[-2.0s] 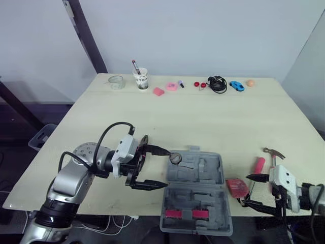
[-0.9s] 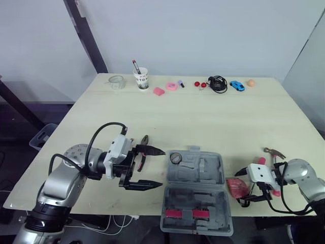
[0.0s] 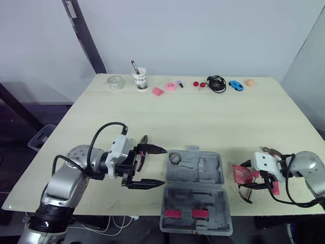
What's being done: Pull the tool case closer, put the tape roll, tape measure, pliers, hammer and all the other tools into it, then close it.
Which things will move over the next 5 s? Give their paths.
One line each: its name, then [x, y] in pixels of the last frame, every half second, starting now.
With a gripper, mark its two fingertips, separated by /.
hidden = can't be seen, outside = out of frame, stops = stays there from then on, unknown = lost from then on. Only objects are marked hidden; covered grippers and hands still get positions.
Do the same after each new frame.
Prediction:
pink tape measure: [243, 174] [233, 171] [223, 167] [213, 164] [212, 162] [211, 161] stops
left gripper: [168, 151]/[166, 182] [165, 150]/[165, 179] [163, 148]/[165, 176] [160, 147]/[164, 172] [161, 147]/[164, 173] [161, 147]/[164, 173] [161, 147]/[165, 173] [161, 147]/[165, 172] [157, 147]/[162, 171] [140, 150]/[149, 169] [122, 153]/[136, 167]
right gripper: [239, 166]/[242, 186] [229, 164]/[232, 180] [219, 161]/[222, 174] [209, 159]/[212, 168] [209, 155]/[210, 165] [209, 151]/[208, 161] [209, 148]/[206, 157] [208, 152]/[205, 160] [212, 155]/[208, 163] [232, 156]/[226, 162] [252, 156]/[245, 162]

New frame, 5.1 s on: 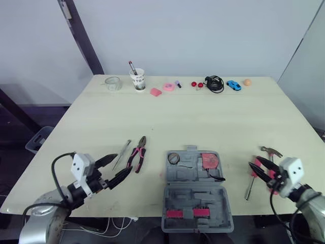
pink and black pliers: [138, 155] [138, 155] [138, 155] [139, 154] [139, 154] [139, 154] [140, 153] [140, 151] [145, 150] [164, 146] [180, 146]
left gripper: [118, 154]/[133, 166] [100, 170]/[116, 180] [96, 172]/[113, 182] [120, 150]/[137, 156] [131, 153]/[146, 151] [136, 154]/[147, 151] [136, 152]/[148, 150] [137, 151]/[149, 149] [142, 148]/[154, 148] [166, 141]/[172, 149] [183, 139]/[187, 152]
right gripper: [256, 157]/[248, 162] [292, 182]/[273, 191] [301, 190]/[282, 198] [251, 152]/[238, 169] [218, 141]/[211, 164] [213, 133]/[206, 156] [211, 134]/[204, 157] [210, 136]/[203, 158] [207, 137]/[200, 158] [202, 136]/[197, 157] [196, 136]/[192, 158]

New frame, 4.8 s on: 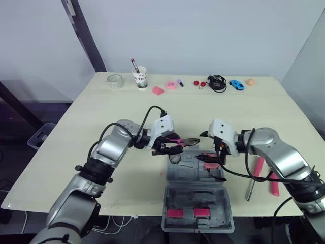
pink and black pliers: [176, 144] [185, 149] [193, 150] [200, 151] [207, 152] [196, 163] [189, 171] [187, 173] stops
left gripper: [180, 137]/[183, 149] [189, 142]/[191, 155] [179, 143]/[181, 158] [170, 143]/[170, 162] [160, 144]/[160, 165] [150, 149]/[147, 173] [144, 152]/[139, 178] [146, 154]/[141, 180] [148, 154]/[142, 180] [148, 154]/[144, 180] [148, 155]/[145, 180]
right gripper: [199, 135]/[194, 157] [192, 138]/[189, 159] [200, 142]/[198, 158] [208, 147]/[207, 157] [216, 151]/[216, 157] [206, 161]/[206, 166] [198, 169]/[199, 173] [197, 170]/[198, 176] [195, 166]/[196, 174] [189, 165]/[190, 168] [190, 166]/[190, 167]

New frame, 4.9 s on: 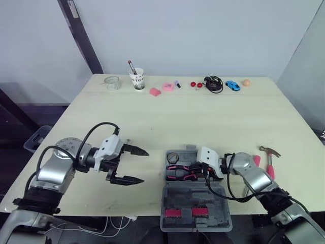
left gripper: [149, 155]/[145, 181] [143, 156]/[146, 178] [118, 154]/[131, 168] [100, 168]/[115, 179] [106, 169]/[119, 184] [116, 172]/[126, 188] [139, 182]/[142, 189] [154, 188]/[154, 189] [159, 187]/[159, 189] [165, 185]/[165, 187] [168, 182]/[168, 184]
right gripper: [188, 167]/[189, 169] [196, 161]/[196, 162] [225, 146]/[225, 147] [283, 173]/[265, 183] [284, 177]/[267, 189] [278, 181]/[264, 193] [246, 184]/[240, 189] [225, 184]/[225, 186] [223, 183]/[223, 185] [221, 183]/[221, 185] [220, 181]/[220, 183]

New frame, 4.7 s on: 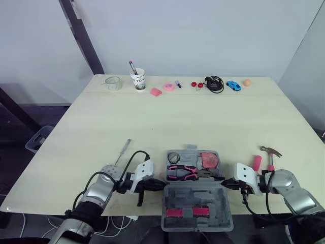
pink tape measure: [209, 160] [209, 158] [209, 155] [207, 150] [205, 148] [204, 146] [202, 145] stops
pink and black pliers: [188, 173] [188, 171] [189, 168] [187, 163] [186, 160] [184, 158] [183, 157] stops
grey tool case: [196, 191] [196, 187] [197, 184] [194, 178] [193, 175] [191, 173] [190, 171] stops
black tape roll: [174, 158] [174, 156] [174, 154] [173, 149] [172, 147] [170, 145] [169, 144] stops
left gripper: [167, 184]/[167, 186] [169, 181]/[169, 182] [171, 177]/[171, 179] [169, 172]/[169, 173] [168, 170]/[168, 171] [167, 168]/[167, 170] [166, 167]/[166, 168] [166, 166]/[166, 167] stops
right gripper: [220, 183]/[220, 185] [220, 180]/[220, 181] [219, 176]/[219, 178] [216, 171]/[216, 173] [214, 168]/[214, 170] [213, 166]/[213, 167] [211, 164]/[211, 165] stops

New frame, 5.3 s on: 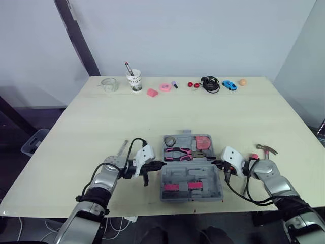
left gripper: [167, 163]/[167, 165] [167, 163]/[167, 165] [168, 163]/[168, 165] [169, 163]/[169, 165] [154, 161]/[154, 162] [129, 155]/[133, 157] [105, 167]/[117, 173] [89, 176]/[107, 184] [96, 162]/[115, 168] [105, 151]/[122, 154] [113, 151]/[125, 151]
right gripper: [211, 162]/[211, 163] [212, 162]/[212, 164] [213, 163]/[213, 164] [214, 163]/[214, 165] [226, 158]/[226, 159] [253, 159]/[253, 161] [283, 178]/[269, 184] [303, 190]/[282, 198] [279, 170]/[262, 184] [254, 154]/[243, 175] [242, 153]/[233, 176]

